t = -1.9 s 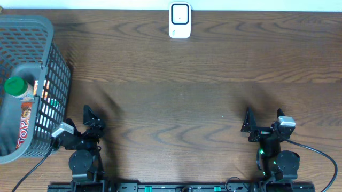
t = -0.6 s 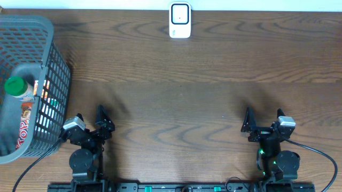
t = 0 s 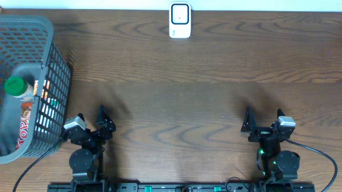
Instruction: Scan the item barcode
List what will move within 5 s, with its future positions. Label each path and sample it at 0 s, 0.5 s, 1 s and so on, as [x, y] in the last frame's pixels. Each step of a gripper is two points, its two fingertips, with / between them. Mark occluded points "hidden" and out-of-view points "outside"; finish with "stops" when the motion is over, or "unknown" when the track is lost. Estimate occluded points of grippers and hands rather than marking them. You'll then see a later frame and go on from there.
white jar with green lid: [19, 89] [19, 89] hidden hidden [19, 89] [20, 89] [24, 90] [25, 91] [21, 89] [13, 85] [5, 81]
robot's left gripper: [82, 114]/[101, 106] [99, 112]/[120, 111] [97, 84]/[123, 90] [10, 46]/[40, 35] outside outside/[7, 66] [10, 95]/[23, 78] [16, 99]/[29, 82] [14, 96]/[26, 79] [16, 96]/[26, 83] outside/[7, 67]

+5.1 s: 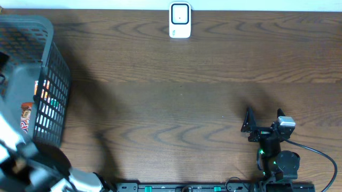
white jar with green lid: hidden hidden [145, 46] [170, 76] [175, 86] stops
robot's left gripper: outside [43, 31]/[53, 15] [142, 50]/[159, 42] [162, 75]/[178, 73] [167, 90]/[179, 80] [164, 95]/[177, 79] [108, 51]/[132, 32] outside [10, 91]/[32, 77] [33, 96]/[54, 88] [39, 94]/[52, 89]

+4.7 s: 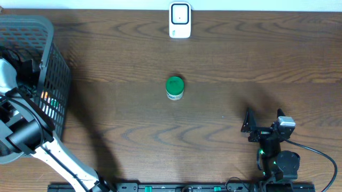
small orange tissue pack: [41, 90] [39, 90] [47, 84] [58, 76] [99, 81] [148, 90] [149, 93] stops
robot's left gripper: [35, 95]/[53, 88] [38, 94]/[50, 89] [11, 84]/[26, 74] [40, 83]/[56, 74] [122, 82]/[138, 83] [138, 87]/[152, 85] [142, 95]/[160, 92] [94, 63]/[123, 52] outside/[16, 67] [8, 109]/[22, 83] [12, 115]/[29, 92]

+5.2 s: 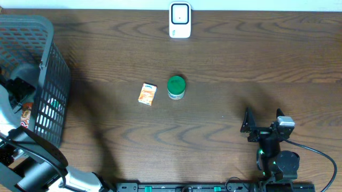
red Top candy bar: [24, 126] [24, 126] [24, 126] [28, 127] [34, 130] [36, 131] [36, 131] [36, 131] [35, 131] [37, 131] [27, 123]
robot's left gripper: [8, 117]/[28, 95] [14, 131]/[34, 112] [17, 130]/[38, 112] [25, 122]/[37, 111] [30, 124]/[38, 117] outside/[2, 90] [16, 126]/[34, 105] [28, 134]/[46, 115] [30, 135]/[45, 116] [38, 134]/[42, 129] [29, 129]/[33, 122]

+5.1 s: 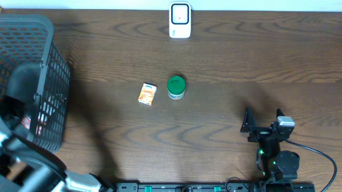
red Top candy bar: [25, 121] [13, 93] [64, 69] [113, 67] [161, 80] [209, 92] [222, 92] [225, 88] stops
robot's left gripper: [19, 119]/[23, 113] outside [54, 65]/[57, 60] [142, 76]/[149, 75] [194, 78]/[201, 78] [213, 95]/[221, 95] [224, 95]/[232, 95] [217, 86]/[226, 85] [216, 87]/[231, 86] [179, 78]/[204, 79] [47, 75]/[73, 56]

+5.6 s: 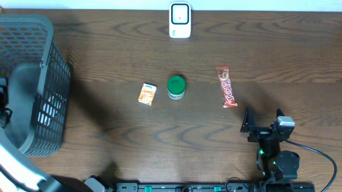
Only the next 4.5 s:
green and white packet: [50, 109] [50, 109] [50, 109] [50, 109] [50, 109] [52, 102] [52, 100] stops
robot's left gripper: [8, 111]/[7, 81] [31, 127]/[29, 100] [44, 137]/[42, 111] [46, 137]/[45, 112] [44, 126]/[40, 103] [50, 119]/[48, 109] [51, 114]/[51, 113] [35, 105]/[35, 104] [20, 108]/[25, 86] [1, 93]/[27, 77]

